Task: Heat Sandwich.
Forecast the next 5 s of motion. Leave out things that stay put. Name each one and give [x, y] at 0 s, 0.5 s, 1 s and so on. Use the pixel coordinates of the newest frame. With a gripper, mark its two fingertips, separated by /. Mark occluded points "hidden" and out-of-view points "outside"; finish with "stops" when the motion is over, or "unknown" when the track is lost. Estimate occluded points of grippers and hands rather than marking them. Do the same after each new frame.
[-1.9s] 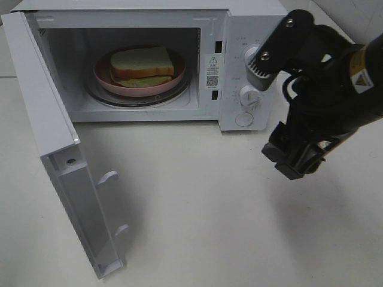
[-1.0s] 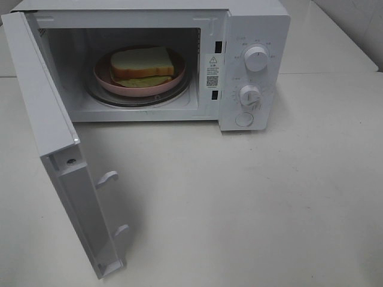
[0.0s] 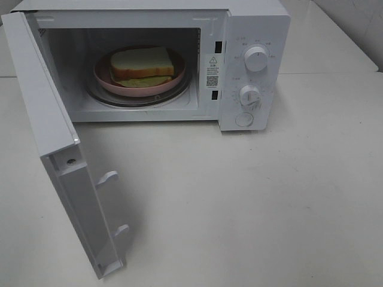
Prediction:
white microwave door: [57, 132] [57, 132] [57, 132] [57, 132] [57, 132] [57, 132] [57, 132] [57, 132] [57, 132] [57, 132] [71, 125]

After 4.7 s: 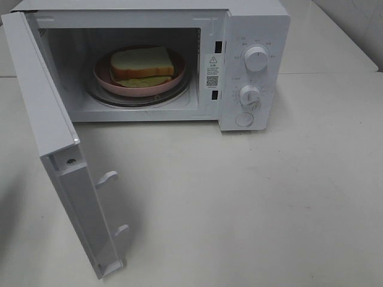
white microwave door: [57, 132] [79, 120] [101, 109] [124, 87] [127, 78] [127, 75] stops
left gripper: outside outside [72, 91]/[75, 94] [98, 83]/[101, 86] [136, 72]/[140, 74] [158, 63]/[163, 65] [164, 60]/[168, 62] [168, 58]/[173, 60] [163, 50]/[168, 52] [137, 51]/[142, 53] [148, 114]/[154, 119]

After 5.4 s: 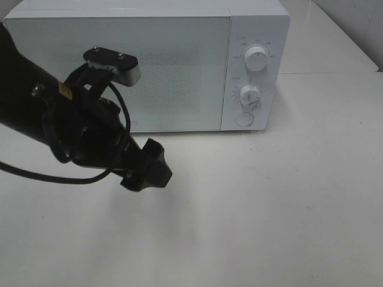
left gripper: [157, 164]/[164, 172] [59, 147]/[67, 157] outside outside outside outside outside outside outside outside outside

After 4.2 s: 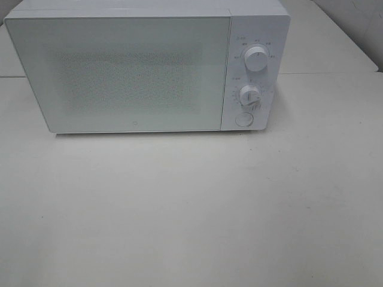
right gripper: outside outside outside outside [351, 64]/[379, 60] [319, 75]/[351, 76] [285, 98]/[321, 98] [261, 106]/[298, 105] [244, 103]/[279, 102] [235, 98]/[269, 97] [233, 96]/[267, 96]

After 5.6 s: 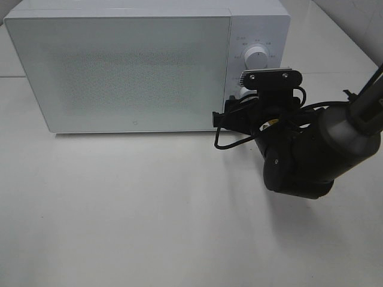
right gripper: [232, 99]/[266, 98] [233, 96]/[264, 96] [240, 96]/[259, 96] [240, 96]/[259, 96] [241, 93]/[258, 98] [242, 90]/[257, 102] [247, 87]/[252, 104] [251, 86]/[248, 105] [252, 82]/[247, 113] [253, 79]/[245, 121] [253, 76]/[243, 129]

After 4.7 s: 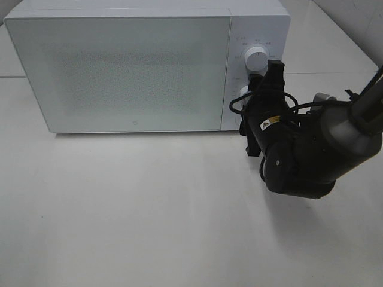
right gripper: [253, 77]/[245, 124] [251, 79]/[243, 132] [240, 95]/[248, 142] [246, 112]/[265, 147] [279, 130]/[299, 148] [311, 148]/[333, 149] outside outside outside outside outside

